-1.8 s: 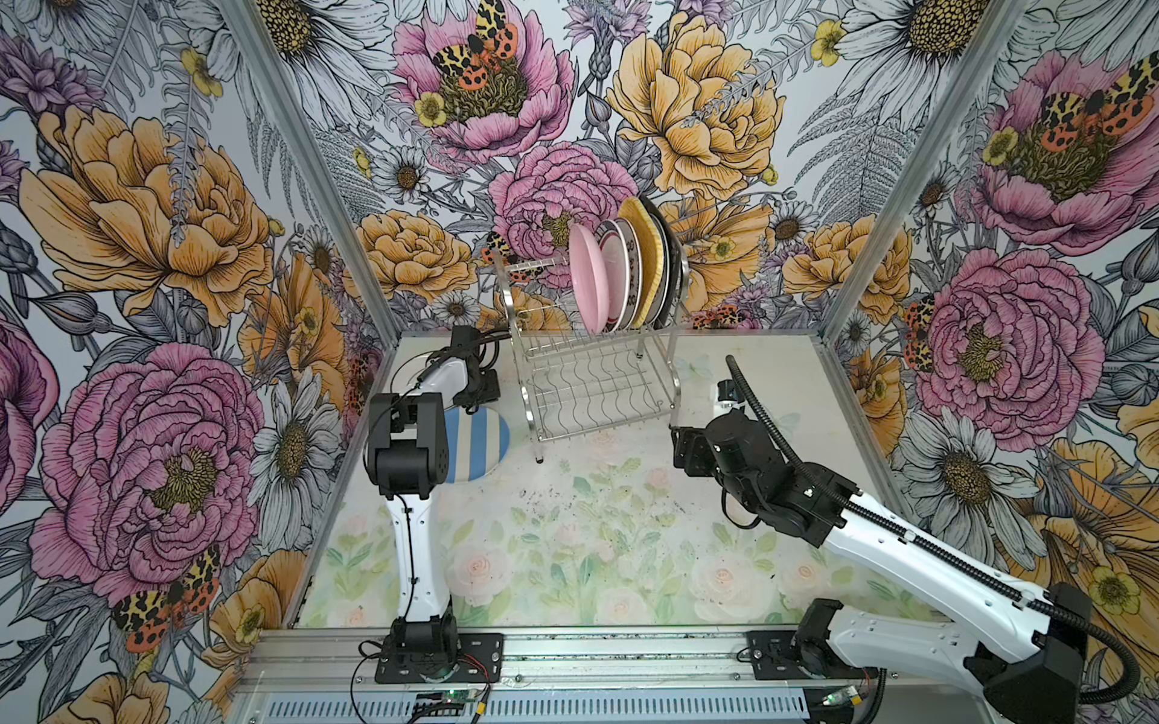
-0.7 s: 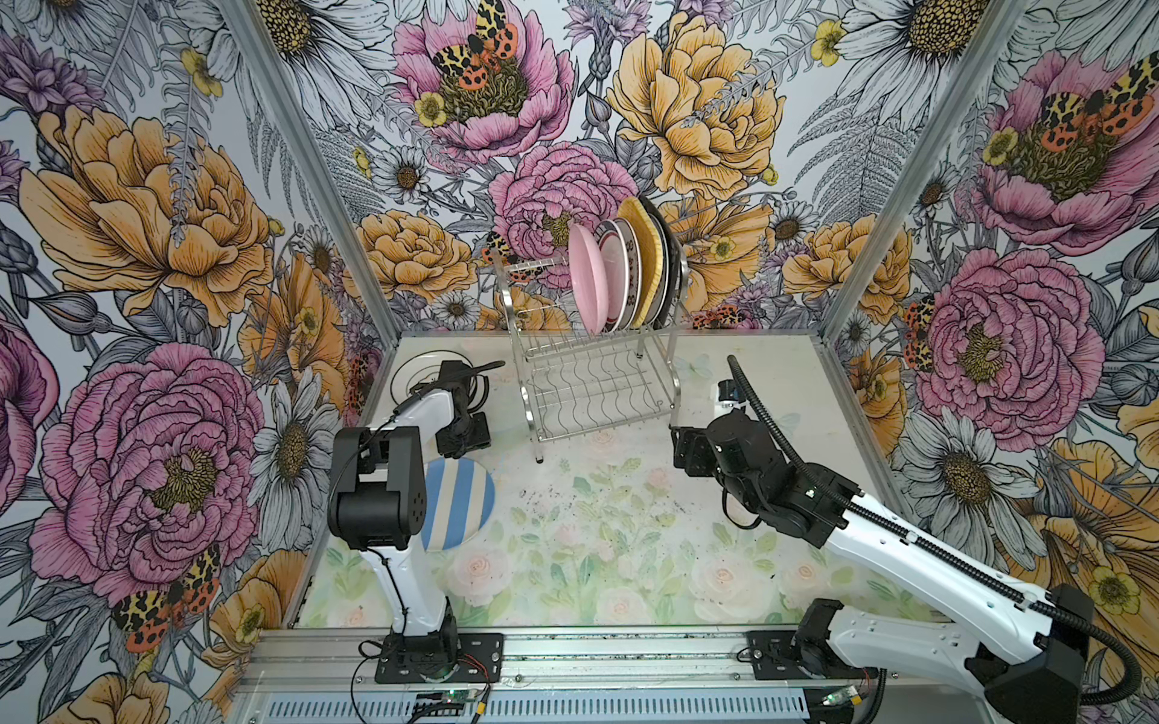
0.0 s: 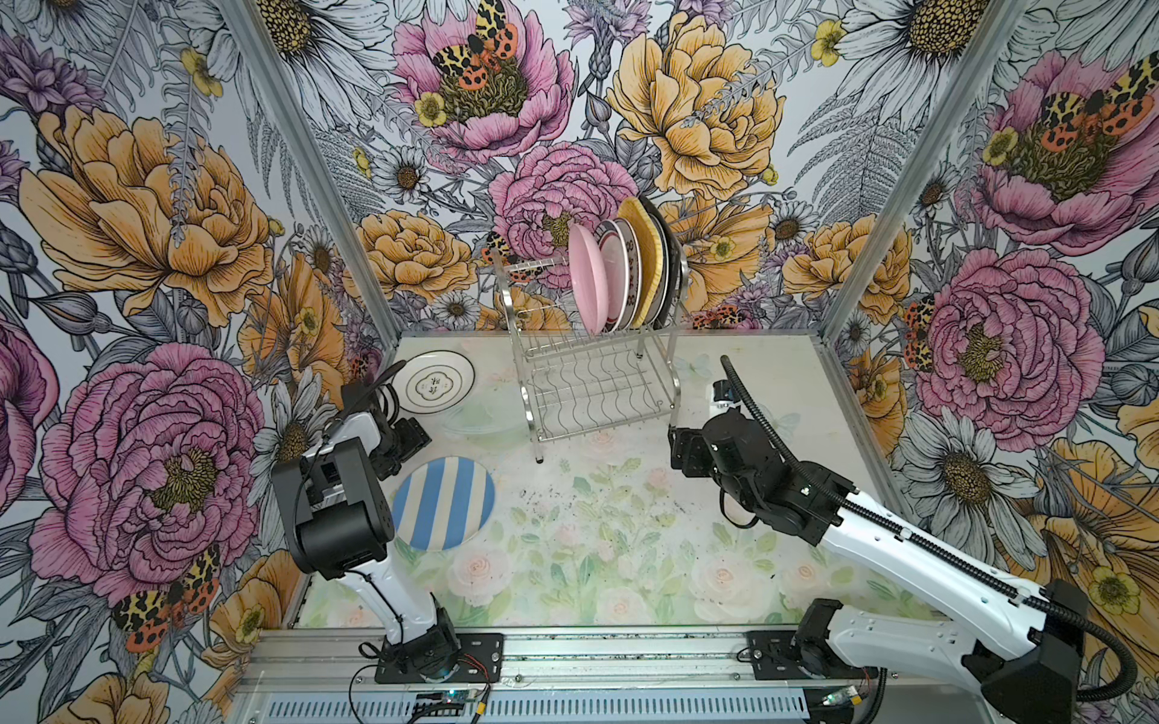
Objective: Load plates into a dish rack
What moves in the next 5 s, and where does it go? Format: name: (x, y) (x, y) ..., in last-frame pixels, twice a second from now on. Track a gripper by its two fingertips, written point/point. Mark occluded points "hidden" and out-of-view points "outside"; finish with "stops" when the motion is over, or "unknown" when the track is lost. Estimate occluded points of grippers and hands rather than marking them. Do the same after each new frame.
blue and white striped plate: (444, 503) (444, 503) (488, 520) (519, 533) (525, 538) (536, 538) (565, 536) (586, 534) (591, 534) (595, 534) (604, 523)
left gripper: (397, 471)/(429, 442) (395, 474)/(427, 447) (439, 497)/(474, 467) (465, 515)/(502, 484) (466, 530)/(508, 497) (483, 541)/(525, 512) (514, 540)/(553, 519) (529, 540)/(563, 523) (539, 538)/(565, 523) (546, 535)/(570, 523) (542, 527)/(564, 515)
right gripper: (672, 465)/(668, 427) (672, 465)/(668, 427) (675, 465)/(669, 427) (676, 468)/(669, 431) (672, 474)/(667, 438) (666, 478)/(660, 443) (656, 493)/(646, 465) (651, 519)/(635, 501) (639, 527)/(624, 514) (623, 529)/(614, 520) (628, 520)/(620, 512)

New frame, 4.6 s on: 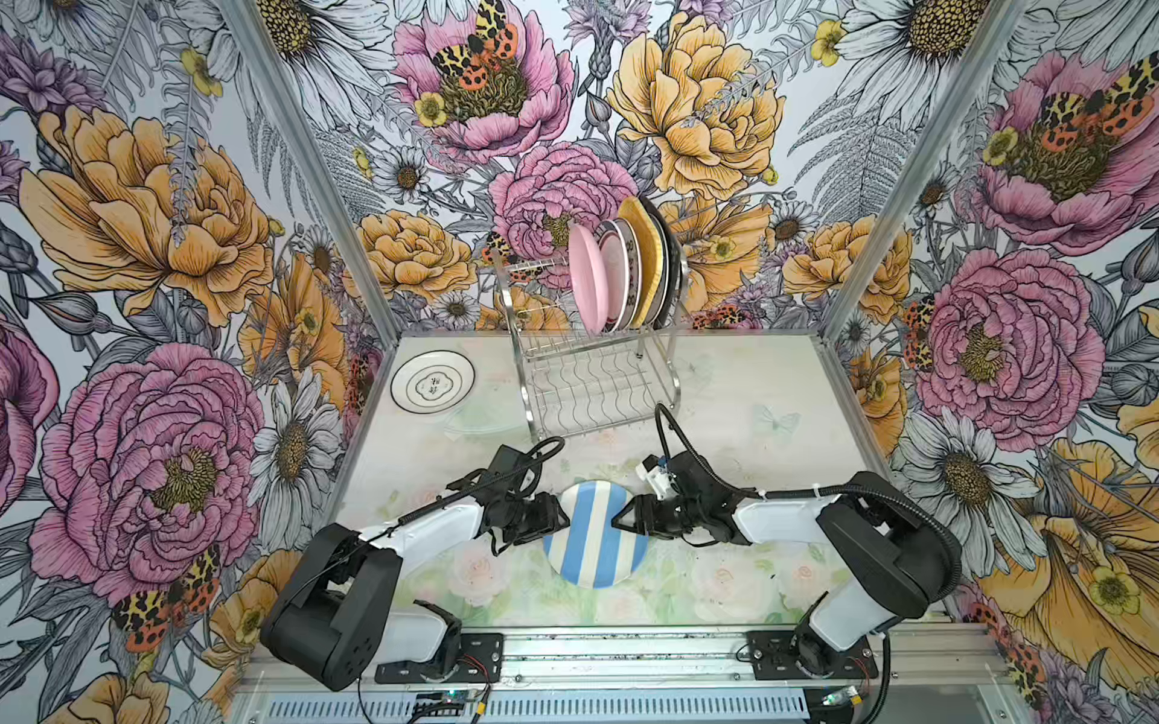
blue and white striped plate: (596, 534) (606, 520) (615, 506) (623, 481) (632, 432) (616, 382) (589, 314) (567, 266) (571, 271) (575, 276) (578, 279)
left gripper: (547, 534)/(570, 523) (541, 526)/(563, 513) (535, 517)/(555, 502) (527, 505)/(545, 489) (525, 501)/(543, 485) stops
right gripper: (619, 529)/(612, 521) (630, 518)/(622, 510) (640, 507)/(633, 498) (650, 485)/(643, 476) (659, 441)/(652, 432) (644, 396)/(637, 386) (613, 337)/(609, 325) (572, 306)/(570, 293) (568, 301)/(569, 290) stops

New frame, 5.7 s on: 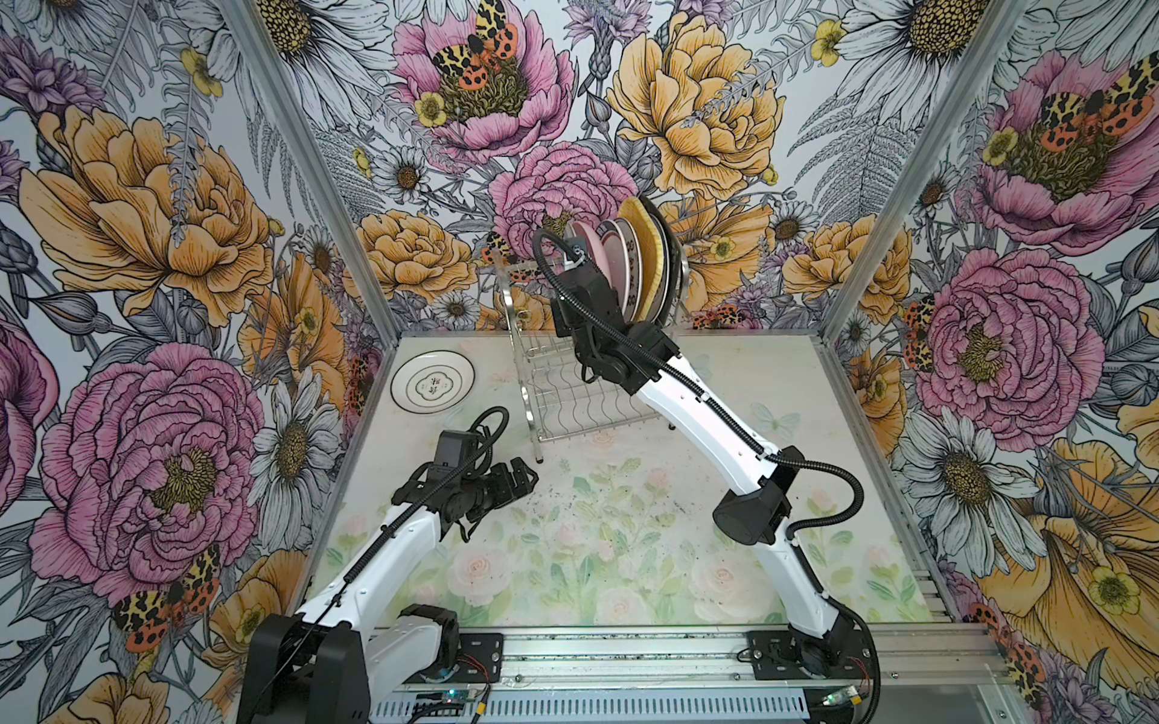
left gripper: (522, 496)/(538, 478) (522, 496)/(538, 478) (516, 494)/(532, 475) (490, 471)/(504, 451) (454, 452)/(467, 432) (432, 428)/(445, 411) (426, 416)/(438, 403) (422, 411)/(432, 400) stops
right gripper: (560, 304)/(569, 295) (558, 308)/(569, 297) (561, 330)/(565, 307) (593, 393)/(590, 361) (633, 440)/(627, 405) (653, 449)/(647, 414) (662, 442)/(656, 408) stops

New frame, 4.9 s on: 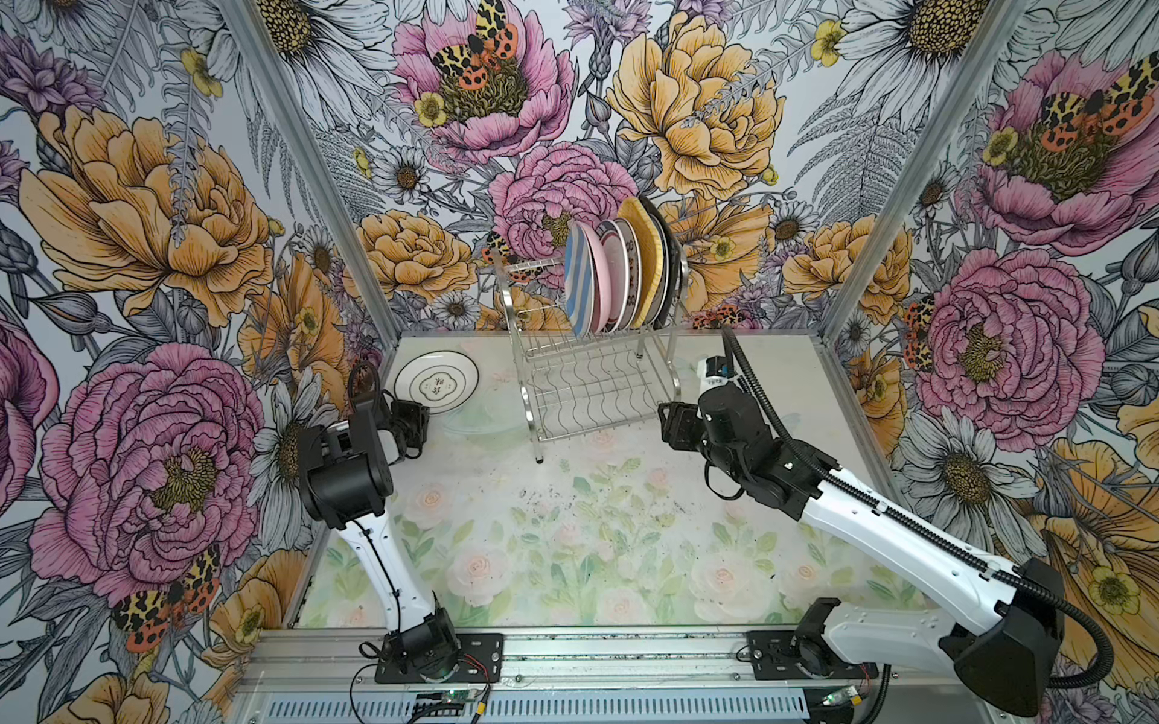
white plate with dark rim: (436, 380) (438, 395) (445, 414) (458, 425) (484, 423) (513, 432) (540, 441) (556, 442) (564, 439) (577, 438) (593, 438)
left gripper: (420, 409)/(427, 404) (418, 425)/(426, 422) (426, 447)/(431, 443) (437, 461)/(442, 455) (459, 461)/(463, 454) (483, 467)/(487, 459) (506, 471)/(509, 463) (521, 469)/(523, 462) (528, 465)/(530, 459) (519, 458)/(526, 447) (500, 450)/(516, 428)
right gripper: (661, 440)/(657, 405) (659, 442)/(652, 411) (648, 451)/(635, 422) (636, 452)/(623, 425) (631, 448)/(615, 421) (622, 445)/(602, 421) (605, 446)/(581, 426) (596, 444)/(575, 428) (593, 437)/(581, 426) (602, 434)/(594, 425) (620, 434)/(612, 425)

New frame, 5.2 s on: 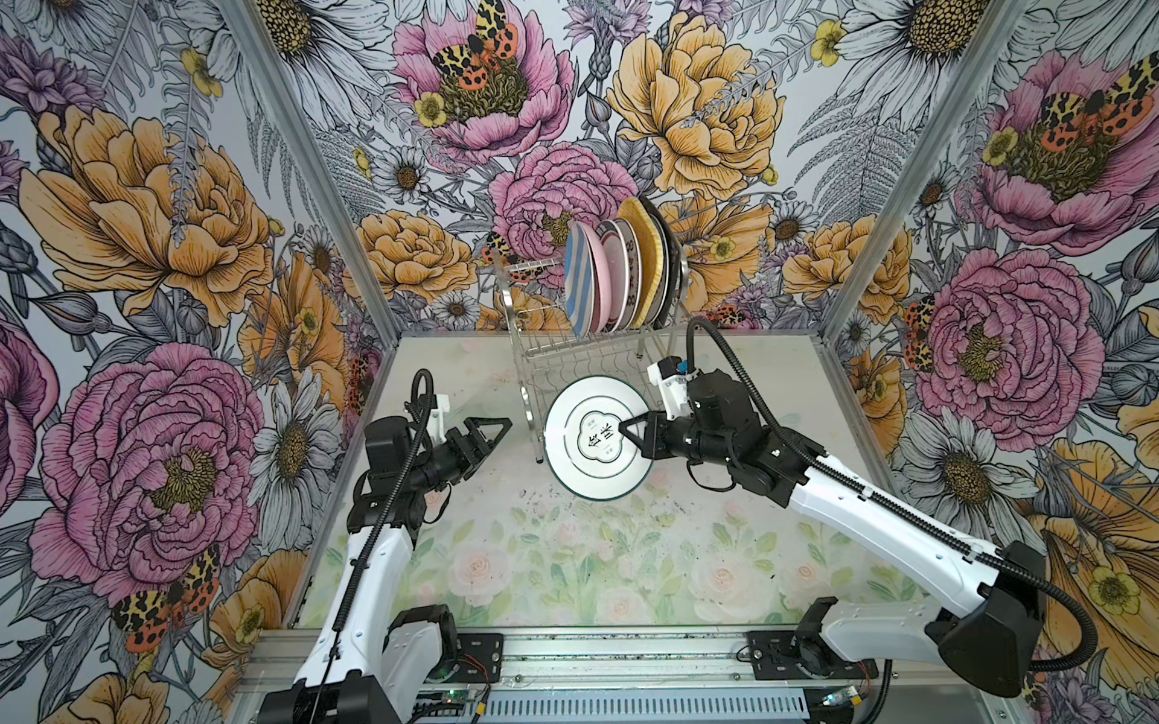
white plate with dark rim: (599, 438) (603, 380) (585, 302) (570, 272) (567, 276) stops
right gripper: (627, 434)/(619, 425) (630, 383)/(624, 372) (601, 319)/(598, 308) (575, 299)/(574, 288) (564, 301)/(565, 290) (552, 304)/(556, 293) (549, 308)/(555, 297) (545, 312)/(555, 302) (548, 326)/(555, 310) (567, 354)/(568, 327) (624, 383)/(621, 350)

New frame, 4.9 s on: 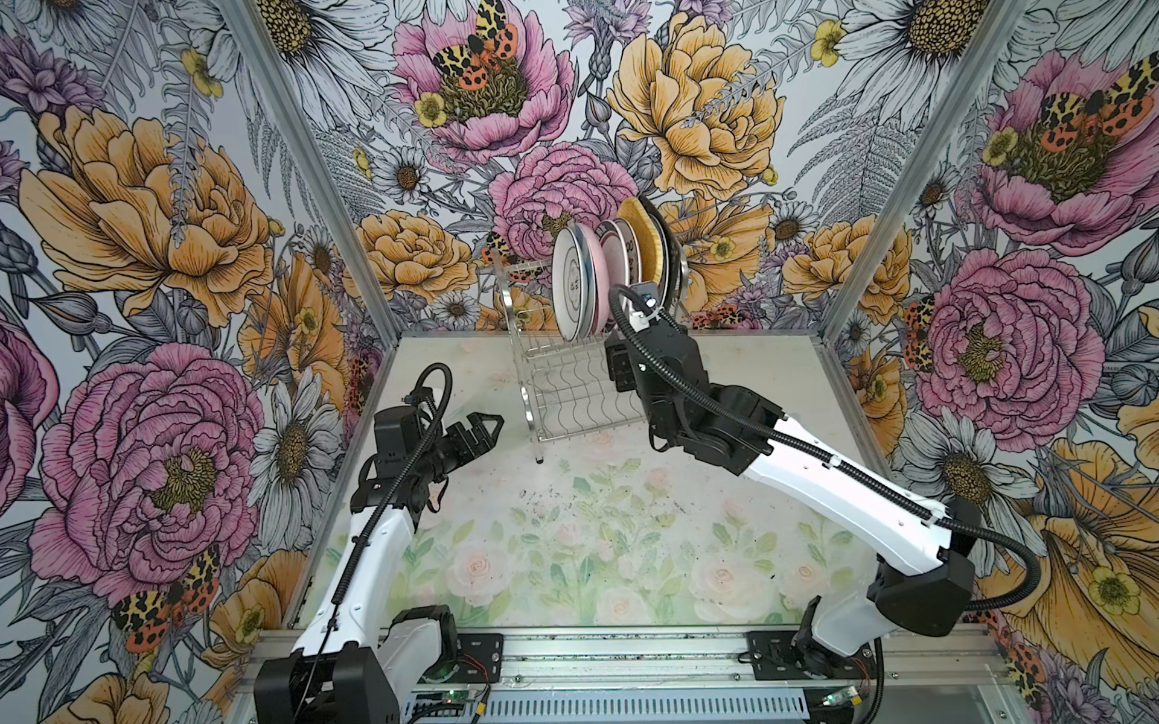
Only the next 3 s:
left gripper: (487, 445)/(503, 416) (489, 442)/(498, 411) (484, 434)/(484, 402) (474, 436)/(469, 405) (473, 442)/(455, 414) (475, 441)/(445, 419) (478, 440)/(435, 423)
right gripper: (610, 378)/(607, 346) (679, 404)/(677, 369) (719, 418)/(719, 386) (750, 438)/(751, 409) (751, 442)/(757, 413) (751, 444)/(763, 417) (750, 447)/(769, 421)

